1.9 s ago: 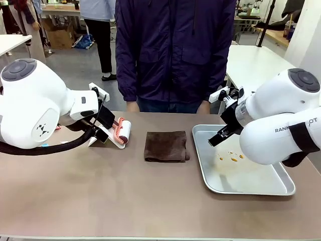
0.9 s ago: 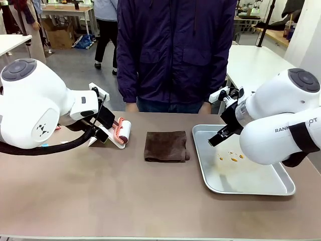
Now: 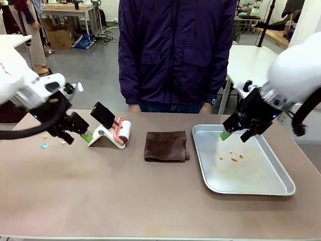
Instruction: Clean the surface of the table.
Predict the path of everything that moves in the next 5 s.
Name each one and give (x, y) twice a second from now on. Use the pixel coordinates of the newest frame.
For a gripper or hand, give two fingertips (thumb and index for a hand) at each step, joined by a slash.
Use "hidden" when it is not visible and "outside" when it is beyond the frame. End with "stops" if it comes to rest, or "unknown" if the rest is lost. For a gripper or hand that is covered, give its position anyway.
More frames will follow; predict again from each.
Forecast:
robot's left gripper: (90, 140)/(74, 142) (35, 92)/(34, 111) outside (4, 96)/(7, 118) (3, 93)/(6, 116) (3, 93)/(6, 116) (11, 90)/(5, 110) (54, 77)/(41, 91) (64, 89)/(50, 99) (100, 97)/(85, 107) (103, 97)/(88, 106)
robot's right gripper: (241, 140)/(222, 136) (275, 116)/(264, 97) outside outside outside outside outside (288, 119)/(270, 106) (227, 127)/(207, 117) (199, 137)/(179, 128) (199, 137)/(179, 128)

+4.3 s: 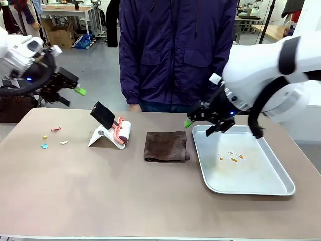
robot's left gripper: (85, 95)/(71, 105) (103, 97)/(88, 106) (103, 97)/(88, 107) (106, 98)/(90, 110) (105, 105)/(89, 116) (104, 108)/(89, 119) (105, 109)/(91, 120) (107, 109)/(93, 120) (107, 110)/(93, 120) (107, 108)/(94, 119) (105, 114)/(101, 117)
robot's right gripper: (205, 134)/(185, 125) (200, 137)/(180, 127) (199, 138)/(179, 128) (198, 136)/(177, 130) (192, 134)/(172, 128) (191, 138)/(170, 131) (189, 142)/(167, 136) (188, 145)/(166, 142) (188, 144)/(166, 142) (187, 145)/(166, 142) (183, 147)/(170, 146)

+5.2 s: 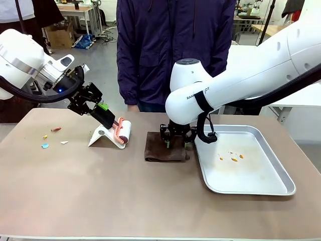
lint roller with black handle: (113, 124) (117, 120) (117, 120) (117, 116) (107, 100) (74, 86) (32, 102) (19, 107) (12, 108) (5, 110) (5, 110)
brown cloth: (167, 147) (167, 147) (167, 147) (165, 146) (162, 139) (175, 113) (214, 103) (246, 118) (276, 139) (306, 160) (306, 160)
robot's left gripper: (107, 110)/(98, 118) (107, 111)/(104, 114) (107, 112)/(104, 115) (107, 109)/(105, 112) (96, 93)/(95, 97) (51, 74)/(53, 82) (2, 89)/(4, 96) outside outside outside outside
robot's right gripper: (179, 148)/(174, 148) (177, 147)/(172, 146) (175, 147)/(173, 147) (174, 147)/(172, 146) (165, 133)/(163, 131) (173, 102)/(173, 99) (214, 98)/(215, 95) (277, 100)/(278, 98) (319, 145)/(320, 143) (320, 147)/outside (320, 147)/outside

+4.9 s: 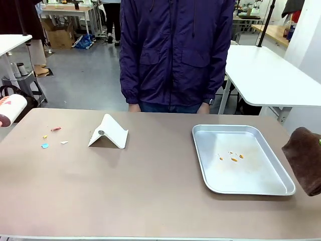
lint roller with black handle: (5, 110) (5, 110) (5, 110) (5, 110) (5, 113) (6, 118) (7, 123) (9, 129) (16, 135) (25, 133) (35, 131)
hand on the left: (140, 115)/(136, 120) (139, 115)/(135, 120) (144, 109)/(141, 112) (110, 98)/(100, 104) (90, 91)/(75, 99) (91, 92)/(76, 99) (92, 92)/(77, 100) (93, 93)/(78, 100) (96, 95)/(84, 101) (111, 102)/(111, 108) (129, 116)/(125, 121)
hand on the right: (197, 116)/(201, 122) (196, 116)/(200, 122) (195, 116)/(199, 122) (194, 116)/(198, 122) (194, 116)/(198, 122) (194, 116)/(198, 122) (193, 116)/(197, 122) (193, 116)/(197, 122) (192, 116)/(196, 122) (191, 116)/(195, 121) (189, 114)/(194, 120)
robot's left gripper: outside outside outside outside outside outside outside outside outside (3, 129)/(1, 134) (17, 128)/(15, 132)

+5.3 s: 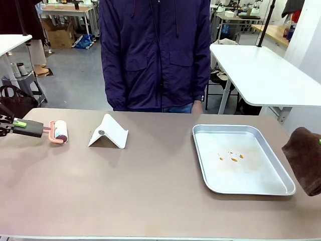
lint roller with black handle: (41, 130) (53, 128) (46, 110) (24, 110) (1, 126) (1, 130) stops
brown cloth: (306, 160) (306, 160) (306, 160) (306, 160) (306, 160) (306, 160) (306, 160) (306, 160) (305, 160) (285, 157) (275, 149)
blue paper scrap: (56, 134) (77, 133) (74, 115) hidden hidden hidden hidden hidden hidden hidden hidden
yellow paper scrap: hidden (75, 125) (72, 107) (42, 109) (5, 126) hidden hidden hidden hidden hidden hidden
red paper scrap: hidden (69, 119) (66, 101) (36, 100) (1, 113) hidden hidden hidden hidden hidden hidden
hand on the left: outside outside (132, 117)/(128, 123) (138, 118)/(133, 123) (144, 118)/(140, 123) stops
hand on the right: (192, 114)/(196, 120) (194, 118)/(197, 124) (191, 116)/(195, 122) (196, 116)/(199, 122) (203, 116)/(206, 122) stops
robot's left gripper: (25, 127)/(23, 132) (38, 124)/(36, 129) (36, 109)/(36, 114) outside outside outside stops
robot's right gripper: (320, 147)/outside (320, 147)/outside (320, 147)/outside (320, 147)/outside (320, 147)/outside (320, 147)/outside (320, 147)/outside (320, 147)/outside (320, 147)/(320, 145) (285, 147)/(285, 145) (273, 137)/(270, 135)

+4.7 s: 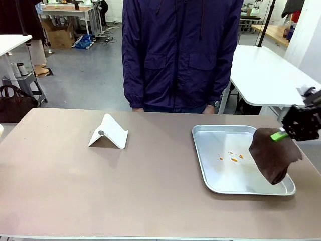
brown cloth: (274, 154) (275, 145) (270, 142) (257, 146) (245, 150) (233, 152) (219, 154) (219, 153) (229, 152) (238, 151) (244, 150)
hand on the right: (203, 116)/(206, 122) (202, 116)/(205, 122) (201, 116)/(205, 122) (201, 116)/(204, 121) (200, 115)/(204, 121) (200, 115)/(203, 121) (199, 115)/(203, 121) (198, 115)/(202, 121) (196, 114)/(200, 120) (195, 113)/(199, 119) (194, 112)/(198, 118)
robot's right gripper: (276, 142)/(274, 140) (276, 135)/(274, 134) (272, 130)/(270, 130) (252, 140)/(250, 139) (238, 150)/(237, 149) (225, 149)/(223, 148) (209, 151)/(208, 150) (211, 153)/(209, 152) (223, 153)/(221, 152) (242, 153)/(240, 152) (250, 148)/(249, 147)

